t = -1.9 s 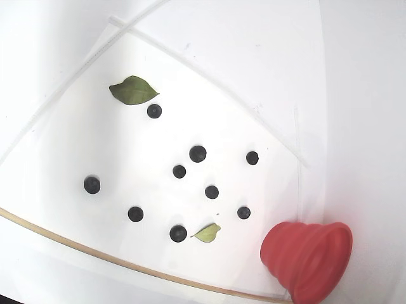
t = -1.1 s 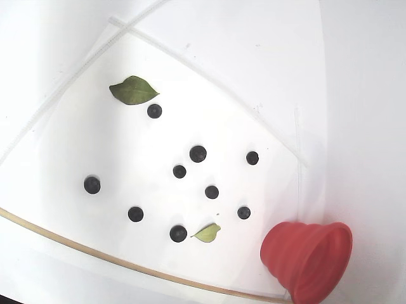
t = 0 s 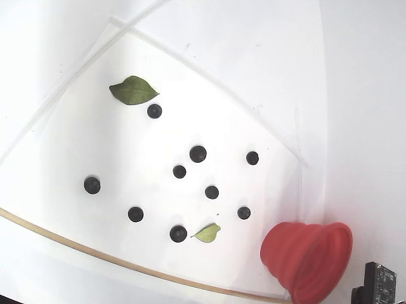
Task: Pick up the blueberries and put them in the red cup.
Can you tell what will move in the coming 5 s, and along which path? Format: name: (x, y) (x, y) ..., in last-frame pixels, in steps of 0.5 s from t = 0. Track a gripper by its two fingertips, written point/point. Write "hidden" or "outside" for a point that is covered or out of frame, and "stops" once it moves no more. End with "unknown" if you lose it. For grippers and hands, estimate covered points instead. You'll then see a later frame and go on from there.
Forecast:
black gripper with pink tips: outside outside outside (259, 280)/(284, 281) (249, 270)/(274, 270) (239, 261)/(263, 260) (226, 250)/(251, 250) (219, 241)/(243, 243) (214, 230)/(239, 234) (212, 218)/(237, 223) (208, 209)/(234, 215)

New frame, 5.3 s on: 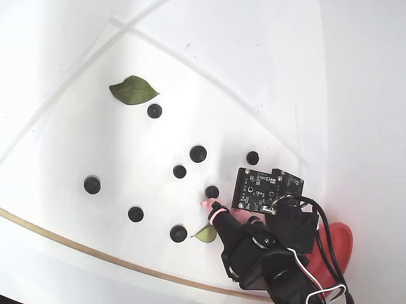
dark blueberry: (212, 192) (212, 192) (212, 192) (210, 192) (212, 193) (220, 197) (227, 201) (242, 207) (253, 213) hidden hidden
black gripper with pink tips: (205, 204)/(231, 211) (200, 196)/(225, 203) (193, 191)/(219, 198) (191, 190)/(214, 198) (196, 188)/(217, 196) (203, 192)/(225, 198) (211, 196)/(232, 201) (224, 202)/(246, 206) (244, 213)/(265, 216) (266, 227)/(284, 229) (281, 241)/(299, 243)

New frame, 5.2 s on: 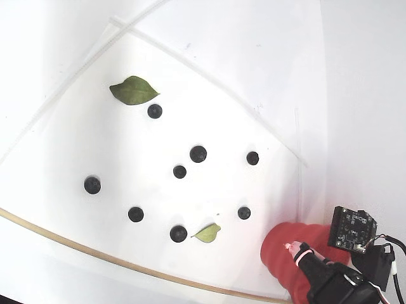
black gripper with pink tips: (287, 246)/(304, 249) (299, 262)/(315, 265) (316, 269)/(330, 273) (321, 270)/(335, 275) (323, 265)/(338, 272) (325, 245)/(340, 256) (321, 225)/(335, 240) (309, 210)/(323, 226) (293, 200)/(308, 216) (276, 193)/(293, 208) (258, 190)/(277, 204)

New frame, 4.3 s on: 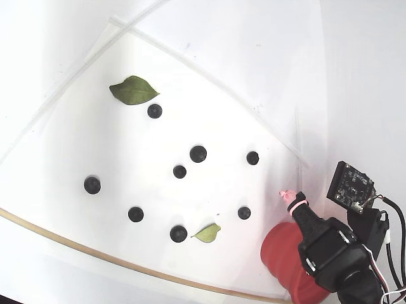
black gripper with pink tips: (283, 194)/(299, 210) (265, 191)/(283, 206) (255, 185)/(275, 199) (254, 174)/(275, 188) (249, 163)/(270, 177) (245, 152)/(266, 168) (242, 148)/(263, 164) (241, 147)/(262, 163) (241, 147)/(261, 162) (242, 148)/(261, 162) (248, 155)/(265, 167)

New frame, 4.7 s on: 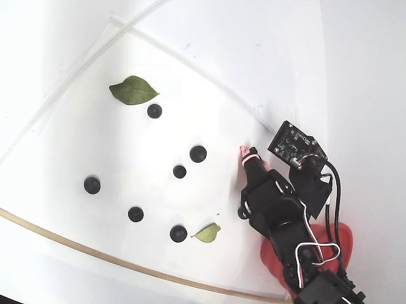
black gripper with pink tips: (243, 149)/(261, 161) (251, 159)/(268, 171) (259, 169)/(275, 181) (267, 179)/(282, 191) (277, 192)/(291, 202) (293, 202)/(306, 212) (312, 216)/(324, 225) (323, 233)/(334, 242) (330, 252)/(341, 259) (328, 269)/(339, 275) (329, 273)/(341, 280)

